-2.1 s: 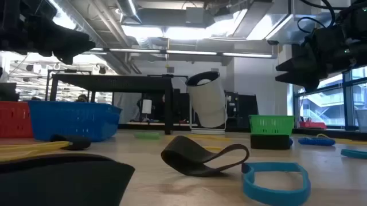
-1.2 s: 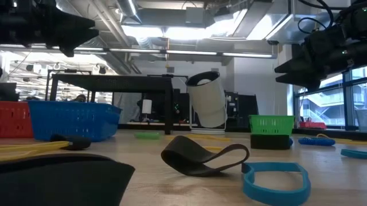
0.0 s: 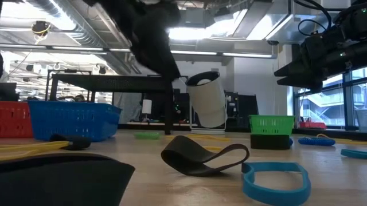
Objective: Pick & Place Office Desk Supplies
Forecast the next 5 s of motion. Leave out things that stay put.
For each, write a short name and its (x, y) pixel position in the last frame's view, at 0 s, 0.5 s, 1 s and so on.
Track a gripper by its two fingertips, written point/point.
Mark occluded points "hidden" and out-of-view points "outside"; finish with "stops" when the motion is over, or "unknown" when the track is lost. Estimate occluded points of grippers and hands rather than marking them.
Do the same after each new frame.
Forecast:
small green band: (147, 136) (147, 136) (147, 136) (147, 136) (146, 136) (159, 92) (95, 69) (31, 74) (5, 96) hidden hidden
robot's left gripper: (174, 83)/(179, 80) (151, 126)/(153, 129) (149, 131)/(149, 134) (145, 147)/(145, 150) (146, 146)/(146, 146) (159, 88)/(159, 88) (84, 64)/(84, 64) (23, 81)/(23, 81) (19, 107)/(19, 107) (19, 113)/(22, 115) (29, 90)/(35, 92)

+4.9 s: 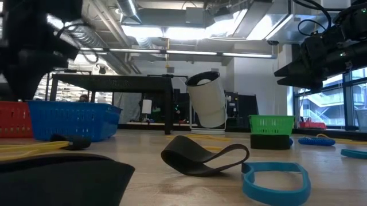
blue rubber band: hidden hidden hidden hidden hidden (95, 47) (162, 20) (191, 20) (118, 74) (88, 101) (85, 105)
robot's left gripper: (21, 97)/(27, 101) (50, 73)/(52, 66) outside outside outside (83, 51)/(83, 51) outside (194, 14)/(194, 14) (124, 67)/(125, 67) (96, 97)/(96, 97) (90, 100)/(90, 100)

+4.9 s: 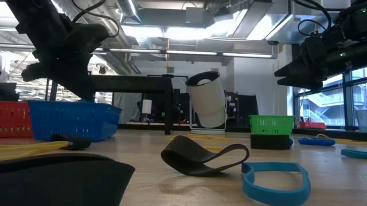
robot's left gripper: (91, 100)/(91, 100) (87, 101)/(88, 101) (92, 87)/(100, 81) outside outside outside outside outside outside outside (190, 21)/(190, 20)

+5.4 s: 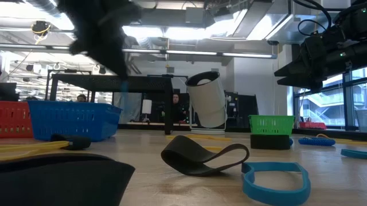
blue rubber band: (124, 93) (95, 97) (77, 100) hidden hidden hidden hidden hidden hidden hidden hidden
robot's left gripper: (125, 80)/(125, 80) (87, 89)/(87, 89) (79, 92)/(80, 92) (70, 94)/(75, 93) outside outside outside outside outside outside (160, 47)/(161, 46)

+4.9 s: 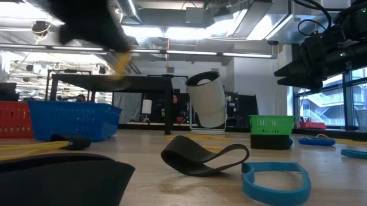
yellow rubber band: (119, 69) (217, 5) (216, 7) (127, 71) (60, 79) hidden hidden hidden hidden hidden hidden
robot's left gripper: (133, 52)/(134, 51) outside outside (133, 61)/(133, 60) (46, 87)/(47, 87) (27, 108)/(28, 109) (33, 86)/(40, 89) (95, 36)/(100, 26) outside outside outside

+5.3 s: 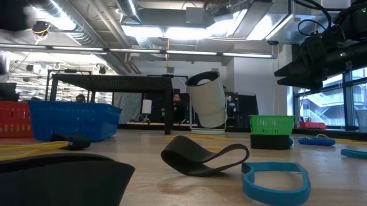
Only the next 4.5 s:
dark rubber band: hidden (147, 20) hidden hidden (131, 61) (86, 89) hidden hidden hidden hidden
robot's left gripper: outside (164, 13)/(164, 13) outside outside (160, 50)/(160, 50) (87, 85)/(87, 85) (76, 112)/(76, 113) (74, 113)/(76, 113) (100, 88)/(106, 87) (95, 52)/(97, 39)

